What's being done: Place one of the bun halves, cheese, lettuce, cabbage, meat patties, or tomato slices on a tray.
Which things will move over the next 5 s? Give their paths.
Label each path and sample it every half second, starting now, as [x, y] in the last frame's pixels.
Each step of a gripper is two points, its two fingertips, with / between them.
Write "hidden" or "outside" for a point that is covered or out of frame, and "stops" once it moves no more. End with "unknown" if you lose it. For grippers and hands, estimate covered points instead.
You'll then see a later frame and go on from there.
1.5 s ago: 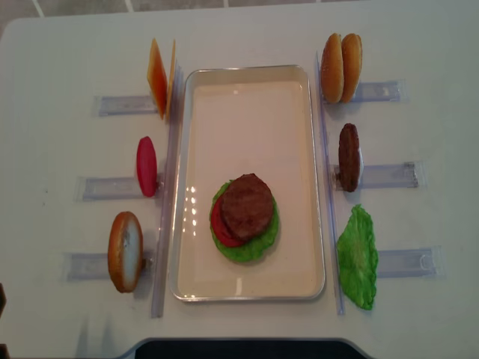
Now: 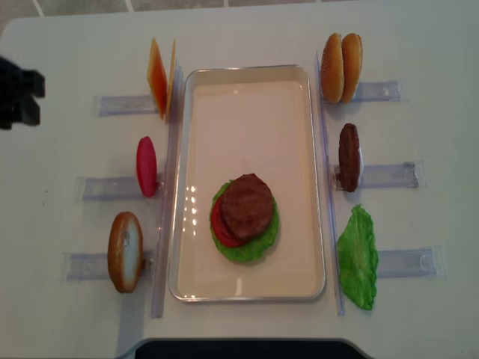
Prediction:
black robot gripper: [9, 127]/[37, 123] [29, 92]/[55, 89] [49, 57]/[72, 54] [84, 46]/[106, 43] [129, 51]/[151, 50] [152, 53]/[174, 52] [157, 67]/[181, 65] [161, 78]/[183, 78] [164, 80]/[176, 80] [165, 82]/[171, 82] [161, 76]/[166, 77]

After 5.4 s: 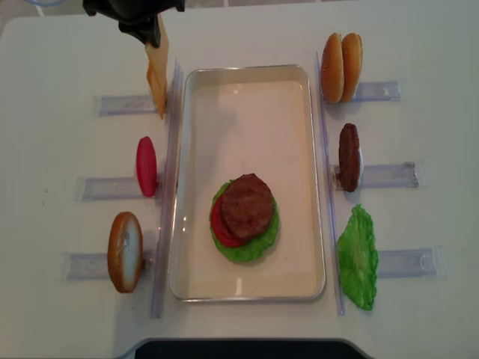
orange cheese slice: [158, 52] [144, 47] [116, 56] [91, 134] [141, 140] [179, 150] [214, 161] [242, 172] [244, 185] [244, 193] [240, 187]
black robot gripper: [154, 46]/[159, 46] [139, 41]/[144, 41] [109, 55]/[115, 54] [82, 142]/[89, 138] [132, 151]/[138, 145] [169, 161]/[174, 155] [203, 171]/[207, 166] [230, 181]/[233, 177] [233, 192]/[236, 188] [235, 199]/[238, 195] [230, 193]/[233, 188]

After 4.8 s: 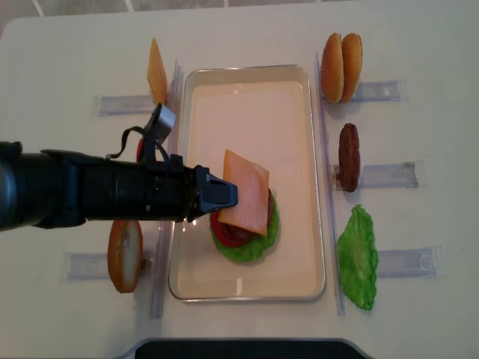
orange cheese slice: [244, 193] [235, 177] [226, 162] [231, 179] [236, 197] [237, 205] [236, 206] [235, 208] [232, 205] [226, 201] [225, 202]
black robot gripper: [234, 199]/[237, 194] [224, 184]/[227, 179] [214, 169]/[217, 165] [219, 186]/[222, 182] [223, 203]/[226, 199] [225, 211]/[228, 206] [224, 212]/[228, 206] [223, 215]/[229, 204] [215, 212]/[228, 195] [206, 207]/[226, 183] [204, 208]/[225, 186]

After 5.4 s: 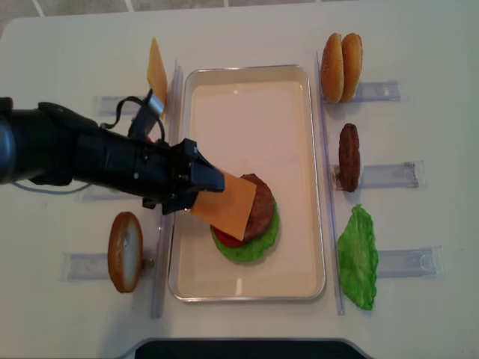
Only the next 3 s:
orange cheese slice: [225, 200] [234, 204] [240, 206] stops
black robot gripper: [201, 203]/[224, 182] [202, 211]/[226, 198] [188, 197]/[214, 192] [151, 150]/[180, 156] [59, 134]/[90, 132] [20, 182]/[43, 175] [0, 230]/[15, 218]

